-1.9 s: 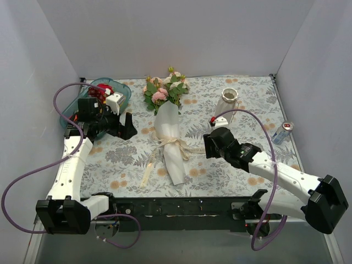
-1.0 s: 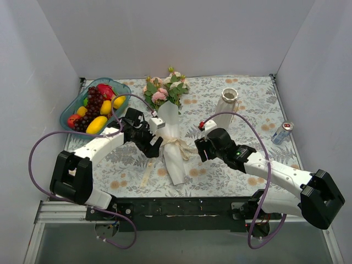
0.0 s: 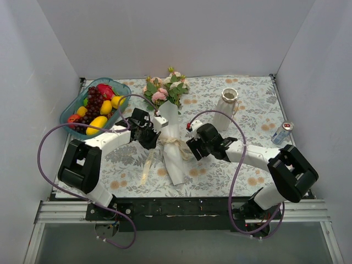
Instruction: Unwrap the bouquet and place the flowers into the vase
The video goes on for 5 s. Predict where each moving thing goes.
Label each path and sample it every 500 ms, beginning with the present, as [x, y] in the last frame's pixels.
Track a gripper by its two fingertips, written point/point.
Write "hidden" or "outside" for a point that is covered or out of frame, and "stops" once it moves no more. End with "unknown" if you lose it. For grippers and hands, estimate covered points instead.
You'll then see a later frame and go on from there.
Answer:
white wrapping paper: [170, 140] [170, 140] [170, 140] [169, 138] [172, 138] [175, 139] stops
cream ribbon: [169, 147] [168, 147] [167, 146] [169, 140] [162, 141] [154, 146] [158, 145] [161, 145] stops
robot's left gripper: [155, 146]/[155, 147] [153, 143]/[153, 144] [151, 143]/[152, 143] [145, 131]/[145, 131] [106, 116]/[107, 117] [73, 118]/[91, 121] [105, 93]/[123, 101] [157, 106]/[168, 112] [165, 103]/[174, 108] [169, 106]/[171, 107] [171, 99]/[171, 99]
robot's right gripper: [195, 153]/[205, 145] [192, 153]/[200, 145] [196, 148]/[196, 148] [218, 135]/[218, 135] [243, 140]/[243, 140] [254, 143]/[262, 144] [242, 128]/[259, 129] [230, 134]/[245, 133] [228, 134]/[241, 133] [228, 134]/[240, 133] [227, 136]/[238, 134]

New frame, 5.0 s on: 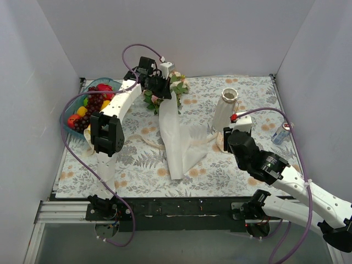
white wrapping paper: [178, 139] [176, 136] [173, 137] [167, 138] [166, 138] [167, 137] [166, 138] [166, 138] [166, 138] [167, 139] [163, 137]
robot's left gripper: [171, 98]/[171, 98] [171, 95]/[171, 95] [160, 100]/[161, 101] [137, 112]/[139, 113] [131, 121]/[135, 123] [134, 124]/[137, 126] [131, 117]/[138, 124] [137, 124]/[141, 130] [139, 121]/[143, 127] [141, 128]/[142, 129] [144, 123]/[144, 123]
robot's right gripper: [227, 136]/[238, 135] [224, 139]/[235, 137] [212, 142]/[224, 139] [189, 135]/[201, 130] [184, 135]/[194, 130] [179, 130]/[191, 123] [190, 131]/[204, 124] [192, 134]/[205, 126] stops

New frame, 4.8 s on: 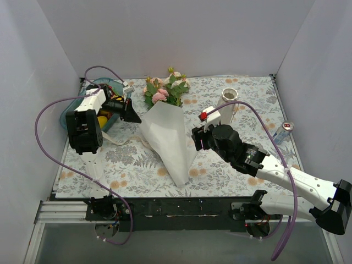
white wrapping paper: [168, 139] [157, 133] [148, 128] [151, 132] stops
cream ribbon: [161, 144] [164, 144] [167, 144] [169, 144] [174, 144] stops
robot's left gripper: [142, 122]/[142, 122] [146, 115]/[146, 116] [152, 95]/[152, 96] [166, 92]/[170, 99] [122, 107]/[133, 111] [123, 114]/[135, 116] [122, 119]/[135, 120] [124, 126]/[133, 125] [132, 122]/[132, 122] [126, 99]/[137, 98] [139, 114]/[152, 114]
robot's right gripper: [192, 135]/[204, 128] [194, 134]/[207, 128] [195, 134]/[207, 128] [197, 136]/[210, 130] [186, 146]/[199, 137] [180, 149]/[193, 139] [181, 149]/[194, 139] stops

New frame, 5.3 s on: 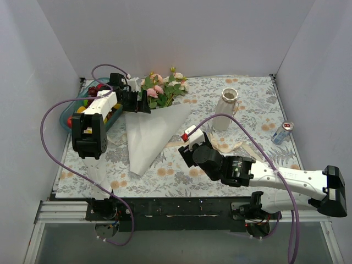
white wrapping paper: [152, 132] [155, 132] [155, 129] [160, 130] [165, 134] stops
robot's left gripper: [137, 112]/[151, 112] [146, 113]/[147, 113] [148, 108]/[149, 108] [165, 99]/[166, 99] [160, 93]/[169, 95] [140, 107]/[151, 110] [144, 111]/[151, 115] [147, 113]/[148, 114] [147, 94]/[148, 95] [144, 101]/[153, 105] [142, 113]/[149, 116]
robot's right gripper: [184, 150]/[196, 142] [185, 150]/[197, 142] [187, 149]/[199, 141] [189, 148]/[202, 140] [190, 148]/[203, 139] [185, 151]/[198, 142] [185, 152]/[199, 143] [186, 151]/[200, 142] stops

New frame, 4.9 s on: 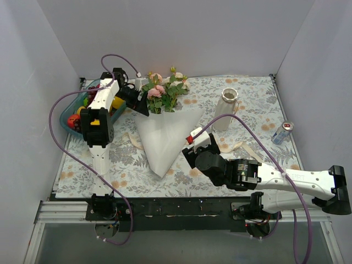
white wrapping paper: [165, 136] [166, 137] [166, 135] [165, 134] [165, 134] [168, 138] [171, 142] stops
robot's left gripper: [142, 112]/[149, 115] [145, 117]/[145, 117] [147, 108]/[147, 108] [166, 103]/[168, 105] [170, 101]/[175, 104] [173, 97]/[176, 98] [155, 99]/[162, 101] [162, 119]/[168, 121] [159, 132]/[163, 134] [161, 134]/[161, 135] [160, 129]/[160, 129]
robot's right gripper: [189, 150]/[203, 142] [189, 152]/[203, 143] [189, 152]/[203, 144] [191, 152]/[205, 144] [195, 147]/[210, 139] [194, 139]/[210, 131] [196, 138]/[213, 130] [197, 140]/[213, 132] stops

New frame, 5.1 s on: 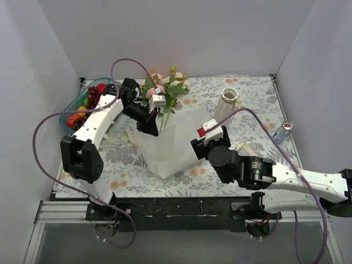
white wrapping paper: [173, 143] [183, 153] [185, 171] [178, 168] [176, 167] [174, 165] [172, 169] [170, 174] stops
robot's left gripper: [158, 135]/[158, 135] [150, 147]/[150, 147] [146, 158]/[146, 159] [143, 147]/[143, 162] [140, 133]/[143, 154] [136, 84]/[153, 98] [130, 77]/[148, 83] [123, 108]/[141, 112] [122, 112]/[139, 117] [120, 112]/[138, 118] [120, 115]/[137, 121]
robot's right gripper: [197, 139]/[213, 131] [202, 128]/[220, 121] [200, 127]/[218, 119] [194, 131]/[210, 124] [178, 144]/[189, 137] [166, 167]/[173, 159] [168, 153]/[178, 143] [167, 127]/[180, 121] [164, 120]/[175, 116] [165, 125]/[173, 122] [167, 122]/[172, 121]

